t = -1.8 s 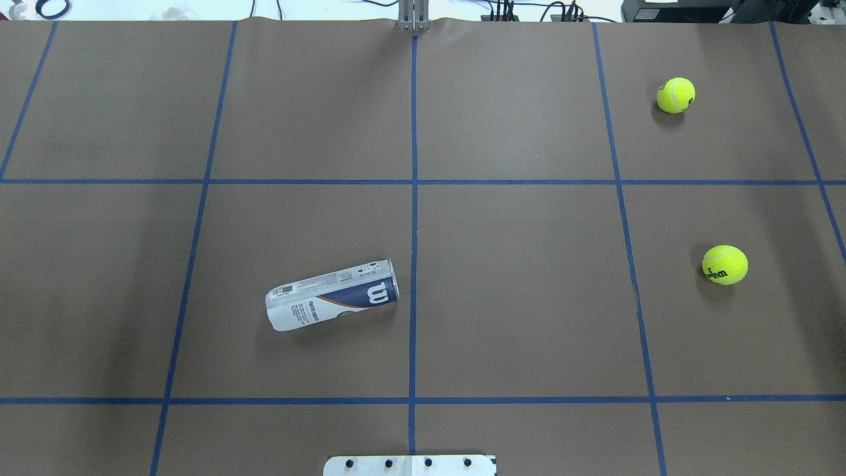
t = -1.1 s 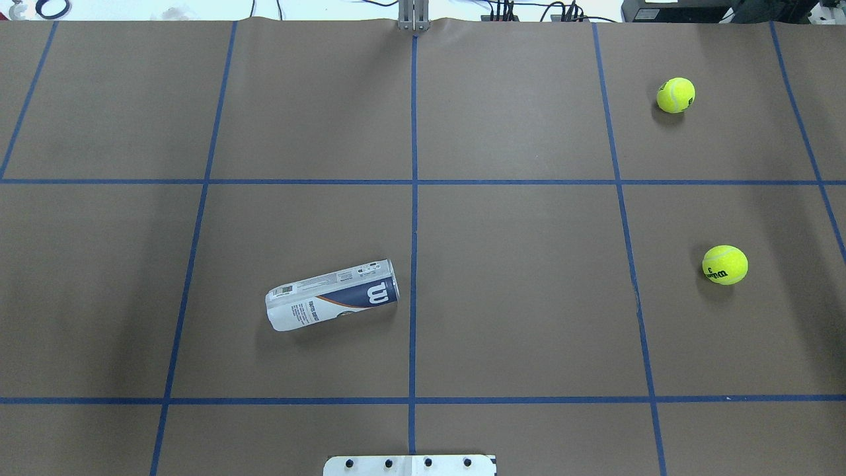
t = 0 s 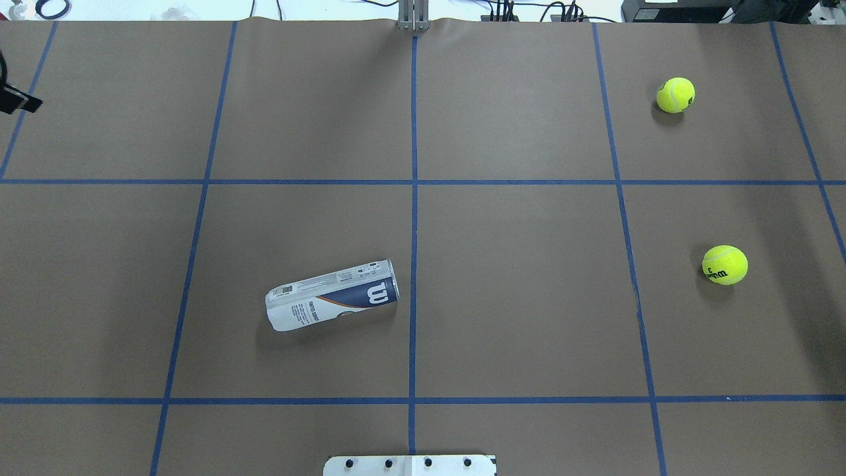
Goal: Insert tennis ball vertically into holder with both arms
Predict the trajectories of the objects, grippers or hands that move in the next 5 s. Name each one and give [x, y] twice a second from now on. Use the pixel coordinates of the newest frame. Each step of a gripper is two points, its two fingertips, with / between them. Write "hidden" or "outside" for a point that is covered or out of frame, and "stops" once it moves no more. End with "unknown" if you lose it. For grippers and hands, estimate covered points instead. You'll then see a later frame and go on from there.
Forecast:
robot's left gripper: outside/[30, 106] [147, 78]/[179, 120] [267, 137]/[292, 186] [332, 196]/[354, 244] [355, 218]/[375, 268] [368, 233]/[385, 282] [377, 241]/[393, 287] [383, 256]/[398, 302] stops

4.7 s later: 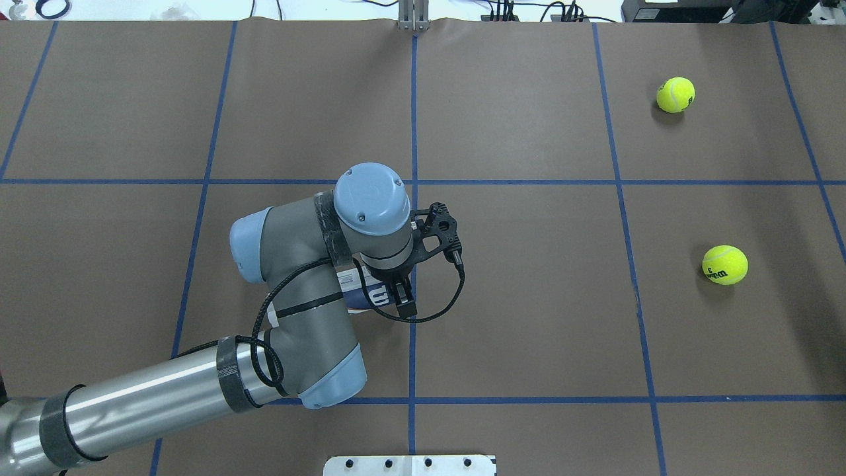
tennis ball can: [332, 295] [332, 295] [332, 295] [332, 294] [341, 253] [357, 198] [391, 156] [407, 133] [397, 141] [390, 156] [387, 171]
robot's left gripper: [389, 259]/[404, 305] [387, 255]/[402, 301] [385, 256]/[399, 301] [387, 258]/[399, 298] [395, 217]/[409, 257] [406, 132]/[433, 174] [414, 51]/[456, 84] [398, 56]/[438, 79] [377, 86]/[415, 109] [370, 116]/[407, 140] [366, 132]/[402, 156]

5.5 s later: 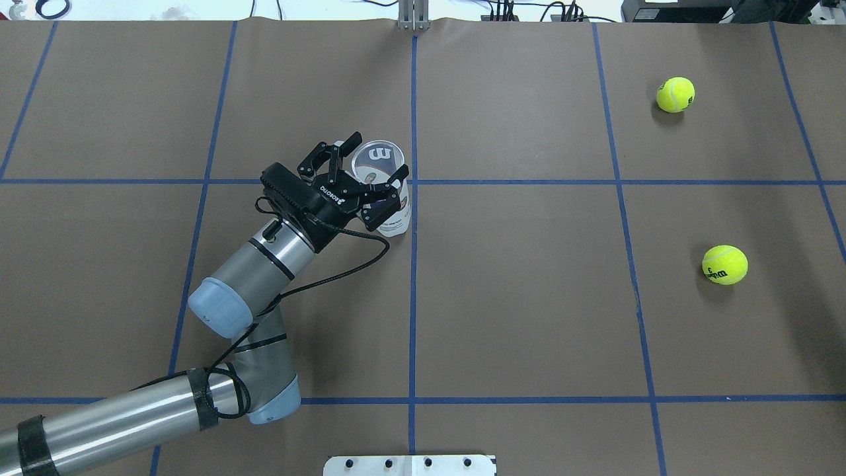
yellow tennis ball: [724, 264] [724, 264] [724, 264] [724, 264] [724, 264] [724, 264] [724, 264] [724, 264] [722, 264] [728, 243] [764, 182]
robot's left gripper: [362, 136]/[406, 166] [369, 117]/[415, 149] [340, 99]/[393, 134] [310, 110]/[363, 146] [298, 125]/[349, 161] [295, 132]/[344, 168] [296, 134]/[345, 171] [298, 137]/[347, 174] [300, 139]/[348, 176] [298, 141]/[346, 178] [289, 156]/[334, 193]
robot's right gripper: outside outside [815, 139]/outside [670, 132]/[711, 118] [697, 171]/[742, 161] [703, 208]/[747, 198] [702, 242]/[745, 231] [700, 258]/[742, 247] [705, 261]/[733, 252] [710, 241]/[736, 234] [755, 165]/[777, 167]

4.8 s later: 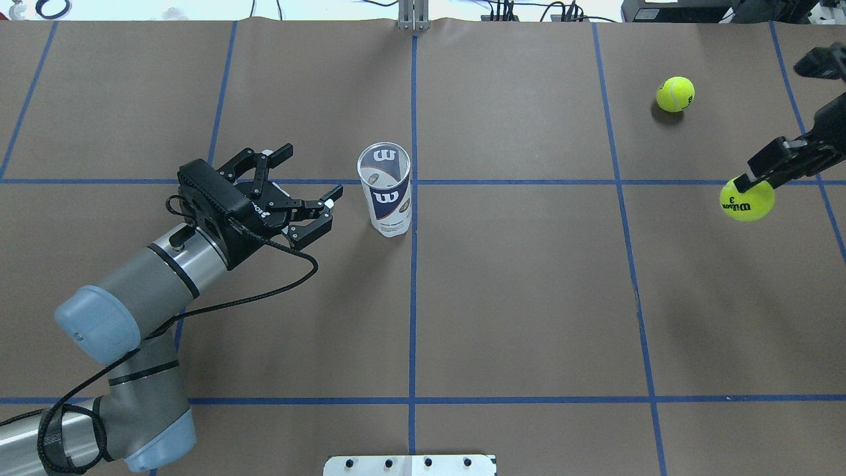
yellow tennis ball: [747, 198] [803, 145] [836, 112] [845, 79] [845, 58] [845, 42] [779, 34] [699, 48] [630, 59] [545, 87] [517, 104]
robot's left gripper: [293, 150]/[339, 187] [270, 175]/[312, 213] [245, 200]/[283, 237] [234, 211]/[270, 248] [233, 216]/[269, 253] [227, 231]/[261, 267] [271, 230]/[306, 263] [312, 226]/[347, 257] [326, 224]/[362, 255] [327, 225]/[362, 256] [338, 230]/[374, 262]
robot's right gripper: [735, 189]/[759, 188] [802, 125]/[815, 136] [845, 91]/outside outside outside outside [780, 7]/[792, 33] [697, 24]/[717, 46] [626, 34]/[652, 52] [534, 69]/[563, 85] [493, 94]/[523, 108]

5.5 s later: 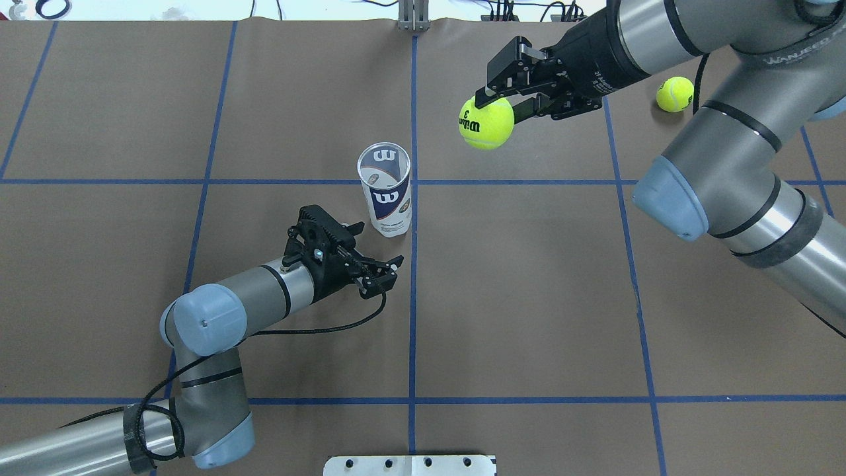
yellow tennis ball: [486, 122] [481, 124] [473, 128] [470, 129] [468, 130] [462, 131] [454, 128] [435, 131] [412, 137] [399, 132] [398, 126]
robot's left gripper: [363, 227]/[399, 258] [363, 213]/[400, 244] [357, 205]/[394, 234] [371, 200]/[408, 228] [370, 189]/[408, 217] [367, 185]/[405, 213] [372, 186]/[410, 214] [380, 184]/[418, 211] [381, 182]/[416, 207] stops
robot's right gripper: [478, 103]/[509, 116] [473, 106]/[504, 119] [465, 111]/[496, 123] [462, 110]/[493, 123] [460, 111]/[490, 124] [454, 113]/[485, 125] [446, 110]/[478, 122] [432, 110]/[464, 122] [403, 119]/[436, 131] [389, 115]/[422, 127] [389, 110]/[422, 121]

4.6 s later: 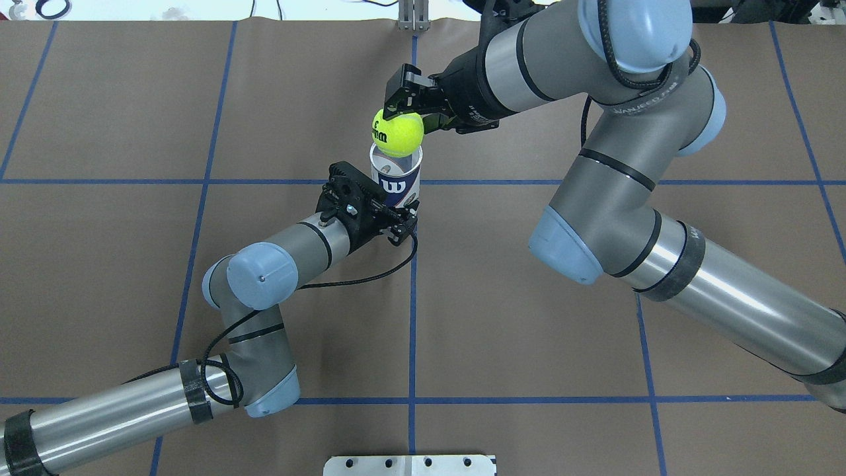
yellow tennis ball: [398, 131] [398, 127] [396, 137] [394, 151] [394, 150] [393, 149] [392, 153] [390, 171] stops
robot's right gripper: [388, 114]/[421, 126] [389, 110]/[422, 122] [386, 115]/[418, 127] [375, 110]/[429, 129] [360, 97]/[412, 119] [371, 94]/[387, 102] [383, 115]/[383, 115] [378, 147]/[378, 147] [376, 130]/[376, 130] [428, 37]/[455, 53] [547, 9]/[598, 22]

